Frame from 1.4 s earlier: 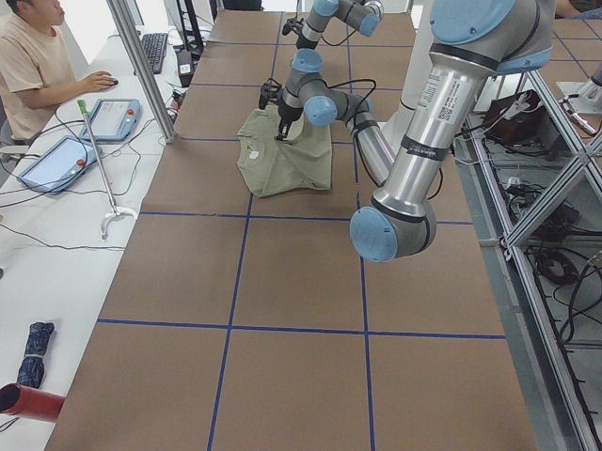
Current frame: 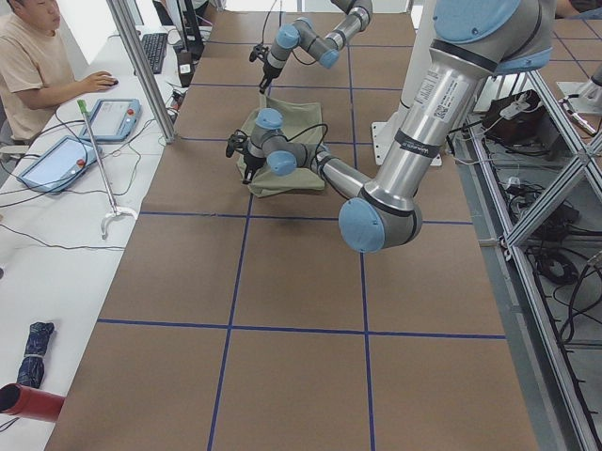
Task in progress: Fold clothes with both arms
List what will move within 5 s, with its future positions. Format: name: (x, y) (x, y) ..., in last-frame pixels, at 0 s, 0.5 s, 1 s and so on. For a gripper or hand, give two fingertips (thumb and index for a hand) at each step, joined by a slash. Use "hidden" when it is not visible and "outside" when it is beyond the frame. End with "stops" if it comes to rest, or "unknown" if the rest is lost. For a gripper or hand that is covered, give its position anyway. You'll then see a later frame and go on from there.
olive green shirt: (282, 148) (282, 148) (282, 148) (281, 148) (281, 148) (281, 148) (281, 148) (281, 148) (281, 148) (273, 155) (260, 164)
person's right hand: (105, 77)/(118, 80) (105, 77)/(118, 80) (105, 77)/(118, 80) (105, 77)/(118, 80) (105, 77)/(118, 80) (101, 76)/(113, 77) (92, 75)/(101, 71) (83, 79)/(91, 78) (74, 84)/(80, 86) (73, 84)/(80, 86) outside
robot's left gripper: (246, 184)/(246, 183) (248, 182)/(248, 181) (251, 180)/(254, 171) (279, 179)/(287, 161) (306, 187)/(310, 169) (310, 192)/(312, 178) (312, 192)/(313, 179) (319, 189)/(320, 179) (317, 183)/(317, 183) (289, 200)/(289, 199) (236, 211)/(236, 210)
robot's right gripper: (262, 93)/(262, 93) (258, 95)/(258, 95) (258, 97)/(259, 95) (263, 94)/(268, 85) (265, 92)/(270, 81) stops

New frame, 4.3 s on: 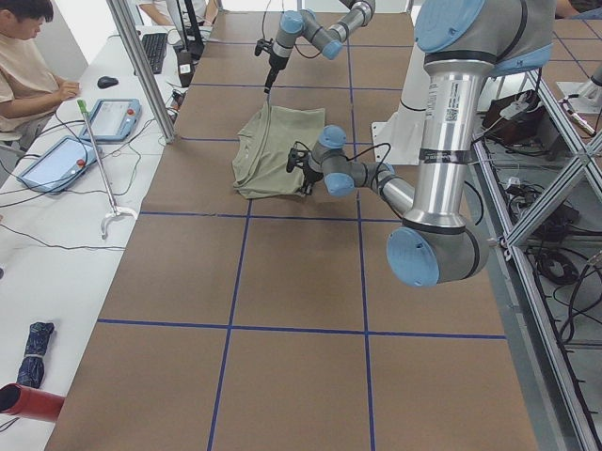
olive green shirt: (277, 152) (264, 161) (252, 170) (240, 179) (239, 179) (239, 179) (239, 179) (239, 179) (239, 179) (245, 176) (266, 165)
robot's left gripper: (301, 193)/(302, 192) (254, 210)/(254, 210) (198, 215)/(198, 214) (180, 214)/(183, 211) (198, 209)/(210, 194) (209, 208)/(221, 190) (211, 208)/(223, 190) stops
robot's right gripper: (266, 93)/(271, 83) (268, 95)/(273, 84) (269, 94)/(274, 84) (272, 98)/(277, 88) (269, 114)/(276, 106) (264, 132)/(272, 126) (269, 138)/(275, 132) (273, 142)/(279, 136) (276, 143)/(280, 139) (280, 138)/(280, 138) (309, 121)/(309, 121)

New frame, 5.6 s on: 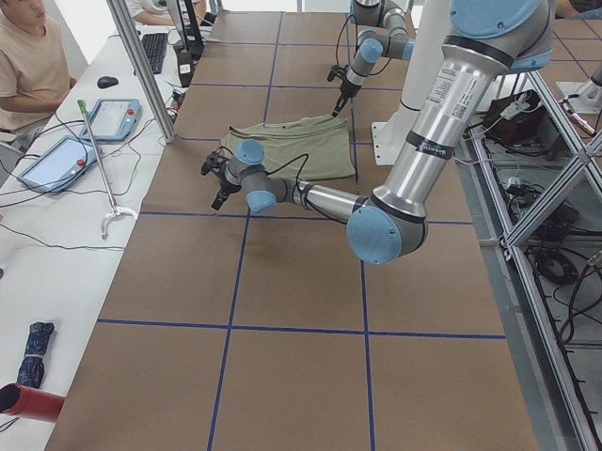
robot's left gripper: (215, 207)/(227, 190) (217, 206)/(229, 189) (217, 207)/(229, 189) (219, 207)/(230, 189) (220, 208)/(231, 190) (221, 208)/(233, 191) (222, 210)/(234, 192) (223, 211)/(234, 193) stops
robot's right gripper: (333, 117)/(333, 116) (330, 119)/(332, 111) (322, 131)/(322, 117) (324, 137)/(322, 124) (324, 136)/(323, 126) (325, 137)/(324, 128) (328, 138)/(326, 130) (328, 137)/(327, 130) (328, 134)/(327, 131) (327, 131)/(327, 128) (327, 125)/(327, 125)

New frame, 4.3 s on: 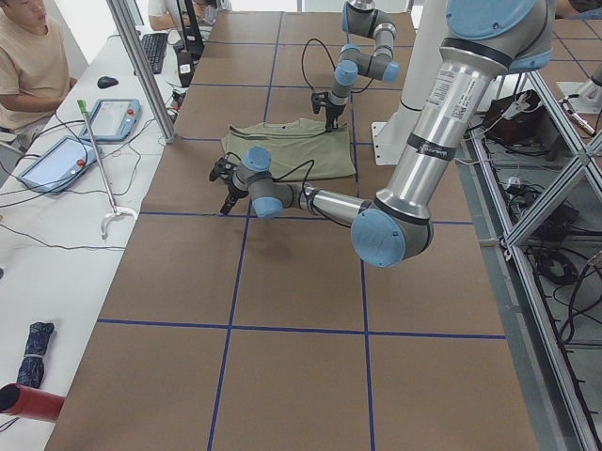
robot's left gripper: (224, 212)/(236, 194) (227, 213)/(238, 195) (227, 213)/(239, 195) (228, 213)/(239, 195) (228, 212)/(239, 194) (239, 198)/(249, 179) (287, 180)/(293, 159) (330, 172)/(326, 150) (343, 170)/(336, 155) (351, 171)/(344, 156) (355, 172)/(349, 157)
robot's right gripper: (328, 133)/(327, 129) (327, 126)/(327, 126) (326, 123)/(326, 123) (328, 113)/(328, 113) (330, 117)/(329, 111) (320, 115)/(320, 104) (321, 99)/(323, 94) (315, 93)/(321, 90) stops

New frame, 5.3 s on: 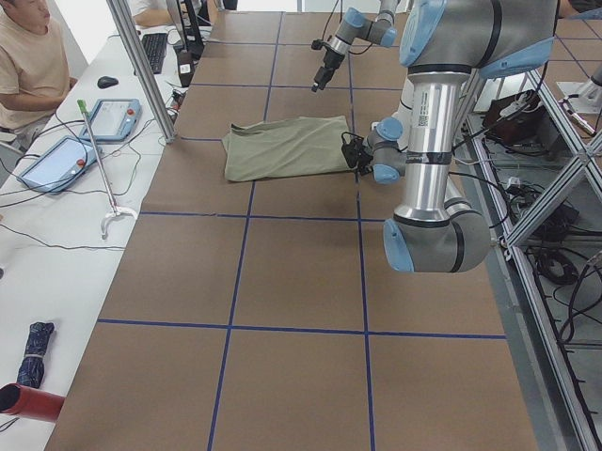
olive green shirt: (290, 148) (289, 148) (289, 148) (288, 148) (288, 148) (288, 148) (287, 148) (287, 148) (293, 147) (306, 144) (320, 140)
robot's left gripper: (355, 172)/(349, 158) (353, 171)/(348, 158) (352, 170)/(347, 158) (349, 163)/(349, 162) (349, 161)/(349, 160) (349, 161)/(349, 160) (349, 161)/(349, 160) (349, 160)/(349, 159) (349, 160)/(349, 159) (355, 139)/(355, 138) (366, 112)/(365, 111)
robot's right gripper: (313, 92)/(320, 91) (313, 93)/(320, 91) (313, 93)/(320, 91) (314, 97)/(322, 95) (326, 115)/(335, 111) (332, 125)/(341, 120) (332, 127)/(340, 122) (331, 129)/(338, 126) (333, 126)/(334, 126) (337, 111)/(338, 111) (351, 84)/(352, 84)

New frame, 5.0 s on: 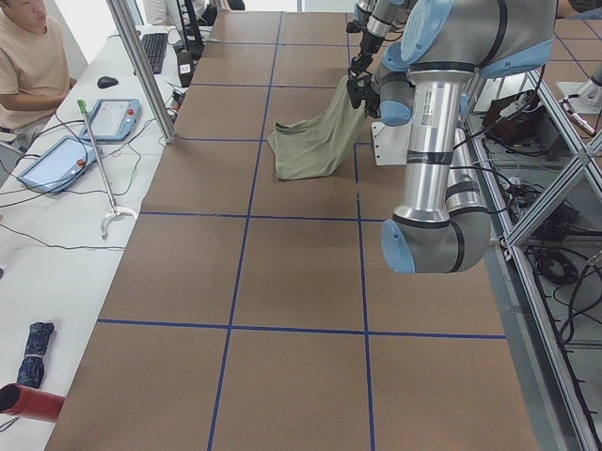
olive green shirt: (321, 140) (314, 143) (308, 147) (304, 150) (304, 152) stops
robot's left gripper: (365, 113)/(365, 111) (339, 122)/(339, 121) (308, 129)/(308, 128) (296, 141)/(296, 140) (293, 149)/(292, 148) (290, 153)/(290, 152) (290, 155)/(289, 154) (287, 155)/(287, 154) (280, 166)/(280, 165) (272, 172)/(274, 159) (269, 172)/(273, 154)
robot's right gripper: (351, 84)/(352, 84) (331, 95)/(332, 95) (304, 104)/(304, 103) (292, 113)/(293, 113) (284, 122)/(284, 122) (280, 123)/(281, 123) (276, 126)/(279, 124) (273, 127)/(280, 123) (276, 120)/(287, 114) (285, 124)/(294, 117) (283, 137)/(291, 126)

